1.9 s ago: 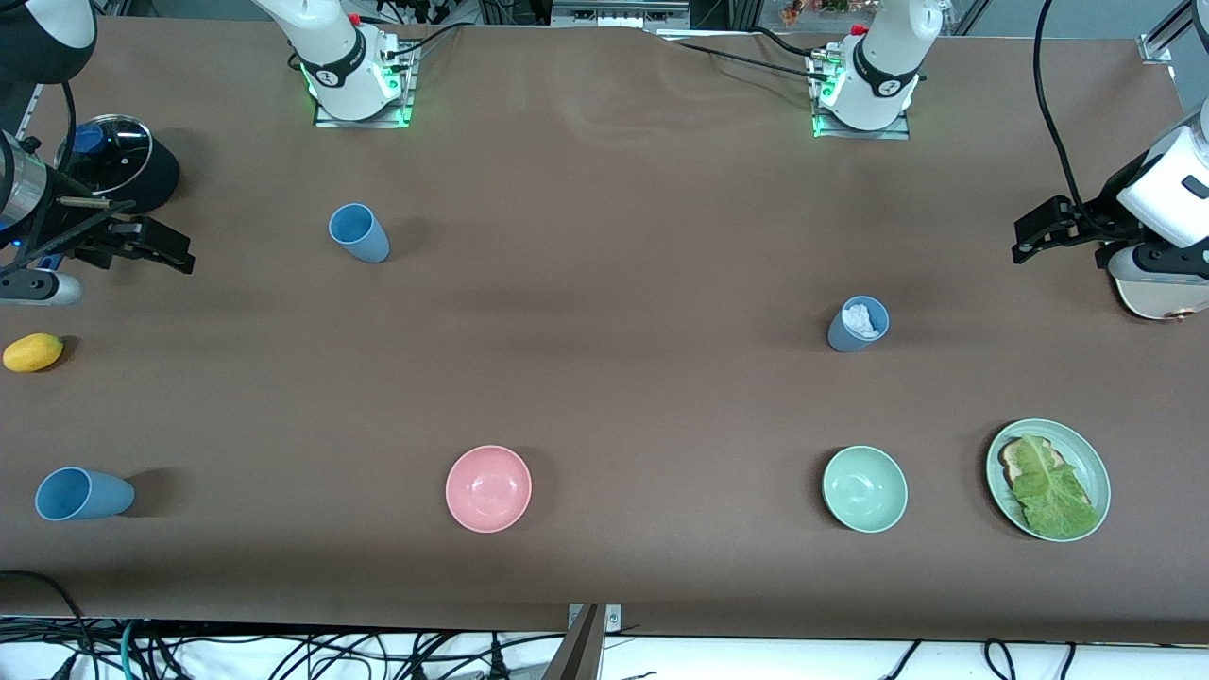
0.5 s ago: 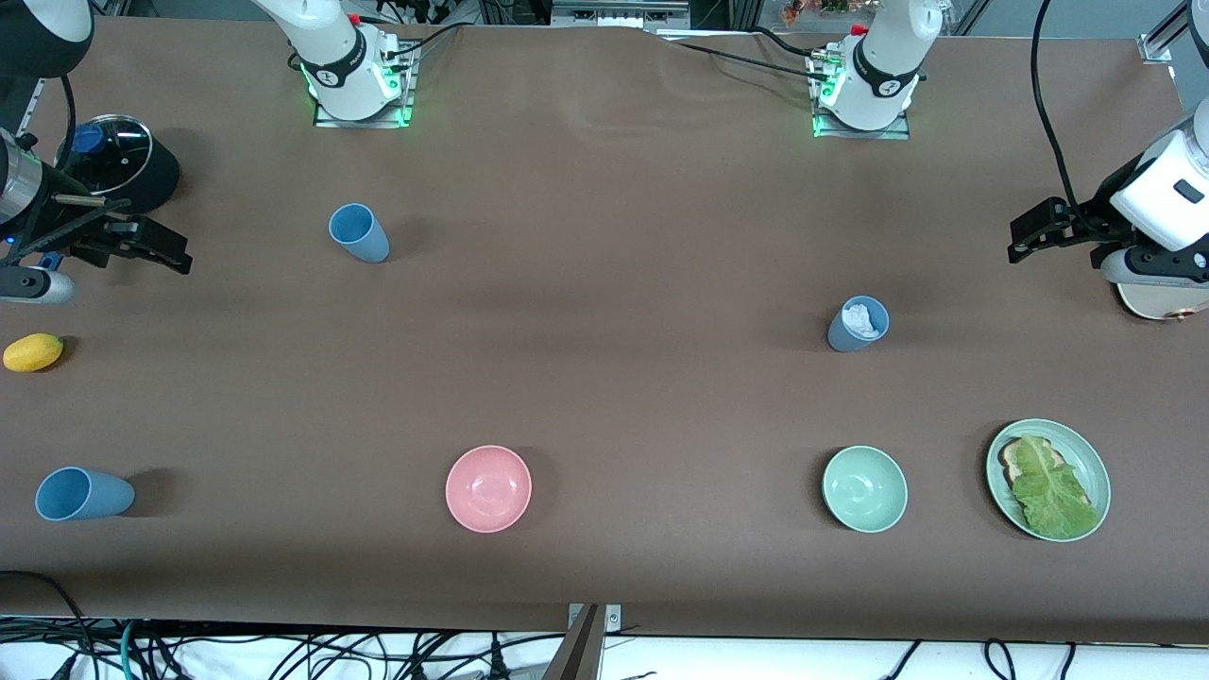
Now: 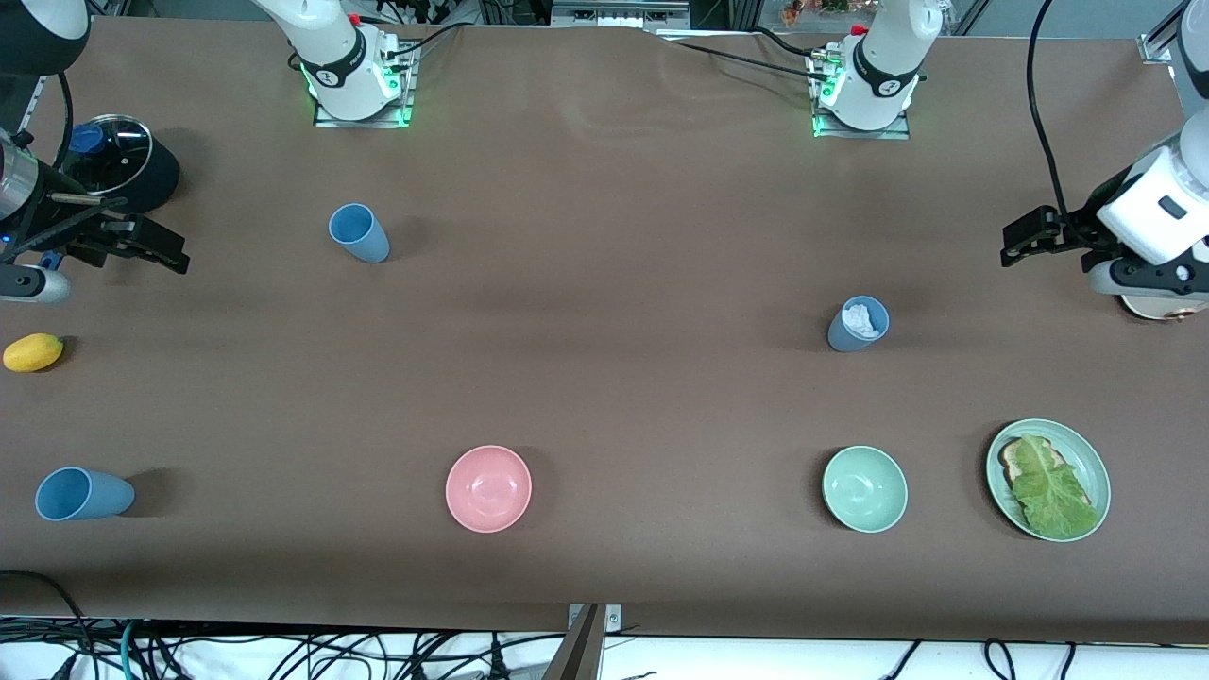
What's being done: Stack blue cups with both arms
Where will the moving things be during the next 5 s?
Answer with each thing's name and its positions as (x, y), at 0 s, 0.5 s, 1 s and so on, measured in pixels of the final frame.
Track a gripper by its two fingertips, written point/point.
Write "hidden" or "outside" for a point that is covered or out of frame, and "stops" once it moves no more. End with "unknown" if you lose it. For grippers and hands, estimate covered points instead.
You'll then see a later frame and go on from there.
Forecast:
blue cup with crumpled white paper: (858, 323) (858, 323) (858, 323) (858, 323) (858, 324) (854, 324) (843, 323) (751, 304) (658, 291) (632, 284) (628, 282)
robot's left gripper: (1006, 259)/(1080, 264) (957, 296)/(1022, 303) (897, 328)/(953, 336) (871, 323)/(922, 330) (874, 325)/(891, 327) (881, 327)/(882, 327) (874, 325)/(875, 326) (775, 304)/(775, 304) (675, 290)/(676, 290) (650, 280)/(651, 280) (643, 284)/(654, 285)
robot's right gripper: (108, 260)/(183, 266) (108, 260)/(183, 266) (107, 259)/(183, 263) (108, 258)/(183, 262) (108, 258)/(184, 262) (109, 257)/(184, 261) (111, 256)/(187, 260) (115, 255)/(191, 259) (134, 257)/(208, 258) (155, 257)/(226, 257) (193, 258)/(260, 257)

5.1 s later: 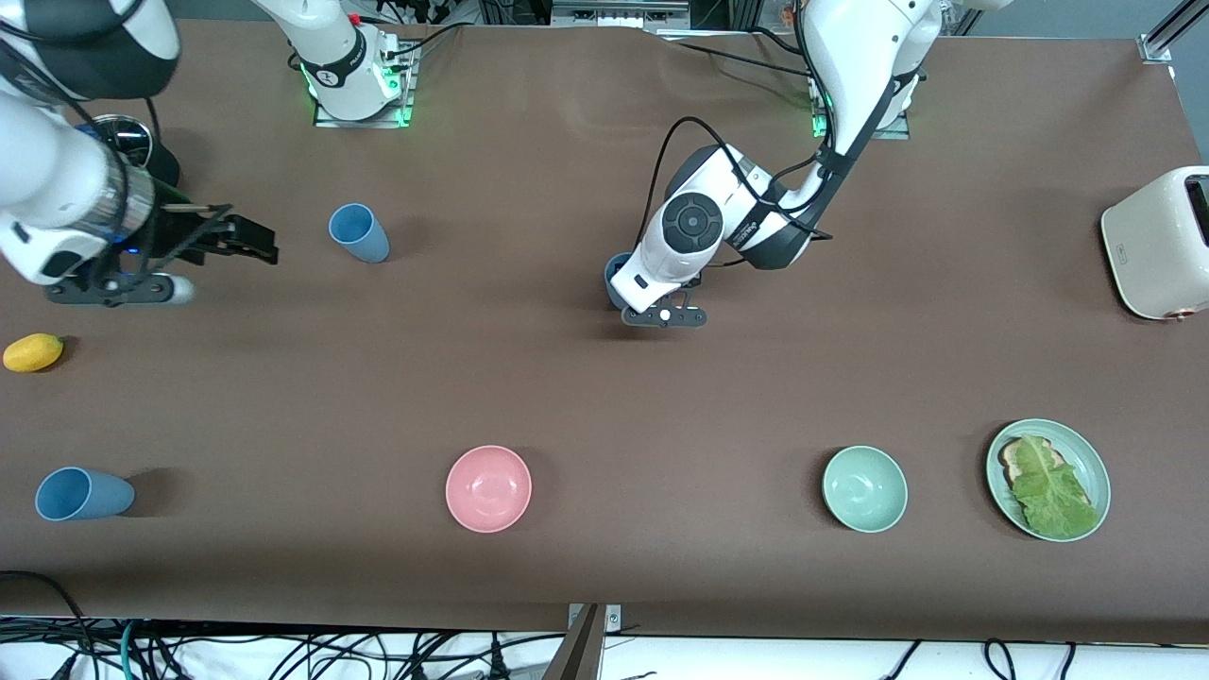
empty blue cup: (359, 232) (359, 232) (359, 232) (359, 232) (359, 232) (359, 232) (359, 232) (359, 232) (371, 230) (414, 227) (520, 223)
robot's left gripper: (638, 285)/(659, 286) (648, 270)/(702, 270) (788, 311)/(851, 303) (898, 307)/(965, 302) (949, 270)/(1022, 272) (956, 261)/(1029, 265) (966, 257)/(1041, 259) (976, 258)/(1050, 259) stops
robot's right gripper: (207, 258)/(274, 258) (277, 253)/(339, 252) (321, 246)/(377, 246) (337, 233)/(389, 234) (348, 226)/(397, 227) (358, 225)/(400, 225) (366, 223)/(395, 224) (376, 224)/(388, 224) (379, 225)/(382, 225) (422, 218)/(425, 218) (535, 214)/(538, 214)

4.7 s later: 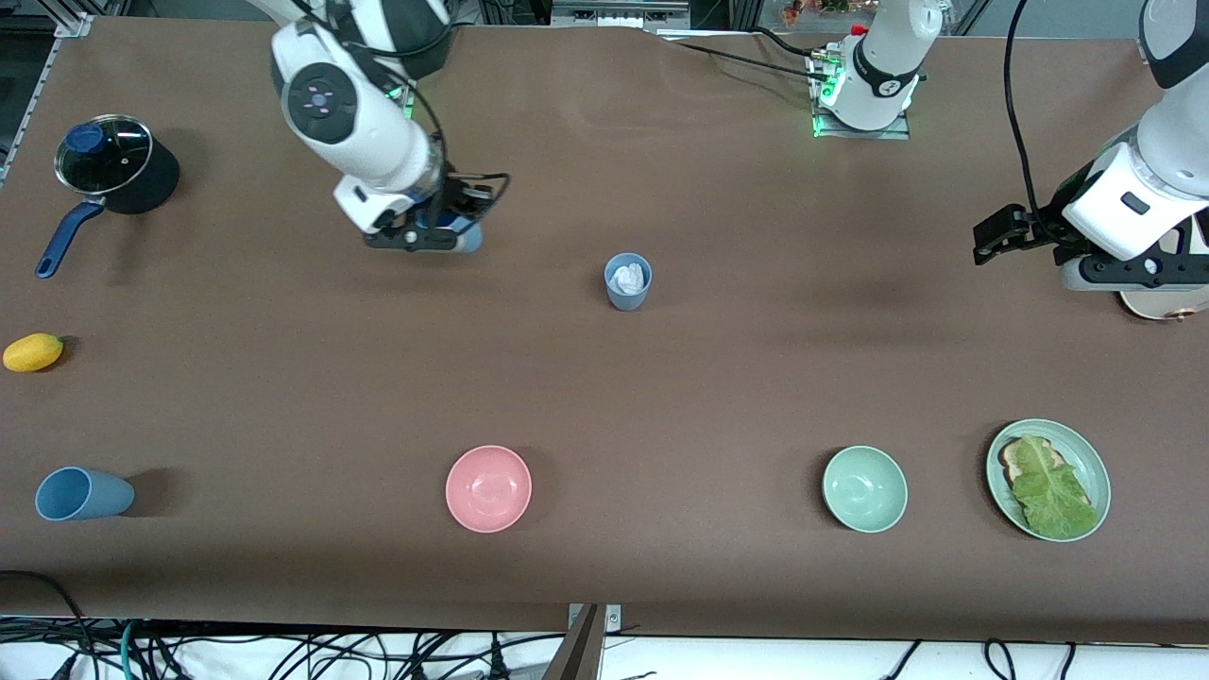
empty blue cup: (455, 223) (572, 225) (622, 248) (625, 259) stops
robot's right gripper: (470, 215)/(473, 215) (587, 216)/(590, 217) (642, 231)/(646, 232) (636, 249)/(639, 250) (642, 255)/(645, 256) (644, 261)/(648, 262) (625, 259)/(664, 272) (547, 266)/(605, 279) (376, 246)/(441, 252) (216, 219)/(284, 218) (122, 218)/(193, 214)

